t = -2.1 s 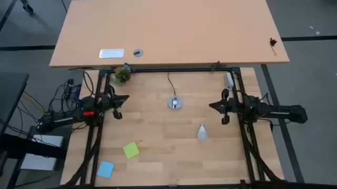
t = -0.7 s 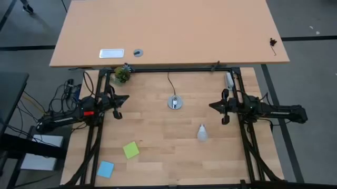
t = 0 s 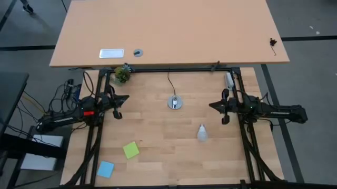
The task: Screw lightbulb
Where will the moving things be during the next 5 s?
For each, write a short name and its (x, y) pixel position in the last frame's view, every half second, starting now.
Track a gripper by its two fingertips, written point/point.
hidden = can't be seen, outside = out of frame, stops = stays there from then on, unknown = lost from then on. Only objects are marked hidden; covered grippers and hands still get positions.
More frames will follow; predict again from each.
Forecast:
white light bulb: (202, 133) (202, 133) (202, 133) (202, 133) (203, 133) (203, 133) (205, 132) (206, 131) (202, 126) (198, 119) (195, 114)
robot's right gripper: (209, 105)/(209, 104) (212, 93)/(212, 93) (206, 97)/(207, 96) (206, 107)/(208, 106) (202, 118)/(206, 116) (201, 127)/(206, 125) (196, 128)/(201, 126) (197, 127)/(200, 125) (193, 122)/(195, 119) (182, 109)/(184, 106) (186, 104)/(188, 102)

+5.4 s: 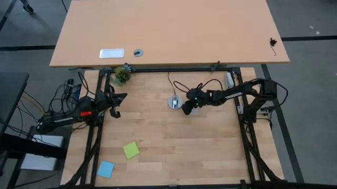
white light bulb: (193, 109) (200, 109) (201, 103) (200, 106) (199, 109) (198, 111) hidden hidden (202, 103) (201, 105) (199, 107)
round gray lamp socket: (175, 102) (175, 102) (175, 102) (172, 103) (170, 103) stops
robot's left gripper: (127, 94)/(127, 95) (131, 98)/(131, 98) (136, 100)/(136, 101) (139, 101)/(139, 102) (140, 102)/(140, 103) (141, 103)/(142, 103) (142, 103)/(142, 104) (142, 102)/(142, 105) (142, 101)/(142, 105) (142, 103)/(142, 107) (142, 104)/(142, 108)
robot's right gripper: (183, 105)/(185, 103) (183, 99)/(185, 97) (182, 97)/(182, 97) (177, 102)/(178, 101) (174, 104)/(174, 103) (180, 110)/(183, 104) (191, 118)/(196, 110) (199, 112)/(205, 103) (201, 108)/(204, 99) (200, 110)/(203, 101) (198, 112)/(200, 104)

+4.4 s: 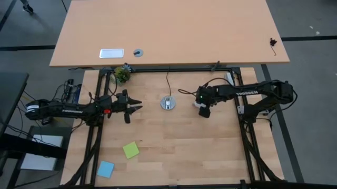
white light bulb: (201, 104) (200, 107) (195, 110) (192, 119) (190, 121) hidden hidden (175, 114) (171, 115) stops
robot's left gripper: (142, 102)/(142, 106) (142, 103)/(142, 107) (142, 106)/(142, 110) (147, 108)/(147, 112) (154, 110)/(154, 114) (154, 110)/(154, 114) (154, 110)/(154, 114) (159, 113)/(158, 118) (163, 110)/(162, 118) (163, 110)/(162, 119) (164, 113)/(163, 120)
robot's right gripper: (201, 109)/(203, 101) (199, 112)/(201, 104) (189, 112)/(190, 104) (193, 116)/(196, 109) (186, 123)/(193, 115) (185, 126)/(192, 118) (186, 124)/(190, 117) (175, 122)/(177, 112) (173, 122)/(175, 112) (172, 123)/(173, 112) (171, 123)/(172, 112)

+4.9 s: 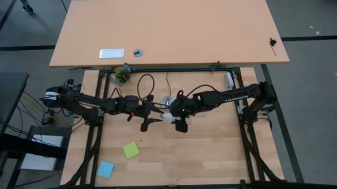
white light bulb: (170, 117) (171, 118) (171, 117) (175, 112) (174, 103) (167, 93) (164, 86) (156, 86) (152, 90) stops
robot's left gripper: (163, 113)/(162, 121) (168, 116)/(167, 122) (169, 115)/(168, 120) (171, 111)/(170, 116) (171, 101)/(171, 106) (163, 90)/(162, 96) (160, 84)/(159, 89) (153, 85)/(152, 90) (148, 89)/(148, 94) stops
robot's right gripper: (172, 123)/(172, 112) (172, 123)/(173, 113) (173, 123)/(173, 111) (179, 110)/(180, 98) (182, 99)/(184, 86) (179, 99)/(180, 88) (178, 97)/(180, 88) (169, 99)/(170, 90) (157, 100)/(157, 91) (157, 99)/(157, 86) (154, 98)/(154, 84)

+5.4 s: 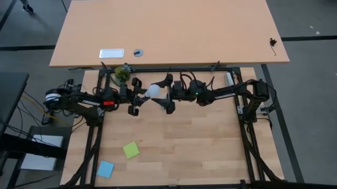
white light bulb: (153, 91) (153, 92) (158, 93) (160, 93) (162, 90) (164, 89) (166, 92) (166, 94) stops
robot's left gripper: (151, 91)/(150, 96) (151, 92)/(151, 97) (157, 94)/(157, 99) (157, 93)/(157, 100) (158, 91)/(158, 98) (160, 93)/(161, 99) (159, 95)/(160, 100) (158, 98)/(159, 101) stops
robot's right gripper: (151, 98)/(151, 84) (151, 98)/(151, 85) (151, 97)/(151, 86) (151, 96)/(151, 86) (152, 94)/(152, 84) (155, 91)/(156, 81) (157, 96)/(159, 87) (158, 97)/(160, 90) stops

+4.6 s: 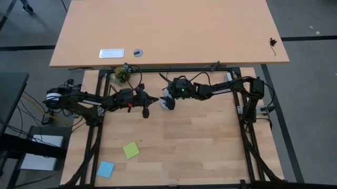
robot's left gripper: (158, 99)/(159, 99) (159, 99)/(159, 99) (159, 99)/(159, 99) (161, 102)/(161, 102) (165, 104)/(165, 104) (165, 107)/(165, 108) (166, 114)/(166, 114) (163, 103)/(163, 103) (164, 99)/(164, 99) (168, 103)/(168, 103) (168, 103)/(168, 103)
robot's right gripper: (160, 97)/(163, 90) (159, 97)/(162, 89) (160, 95)/(163, 87) (160, 98)/(163, 91) (160, 100)/(163, 93) (160, 100)/(163, 92) (160, 97)/(163, 91) (161, 99)/(164, 93) (161, 101)/(163, 95) stops

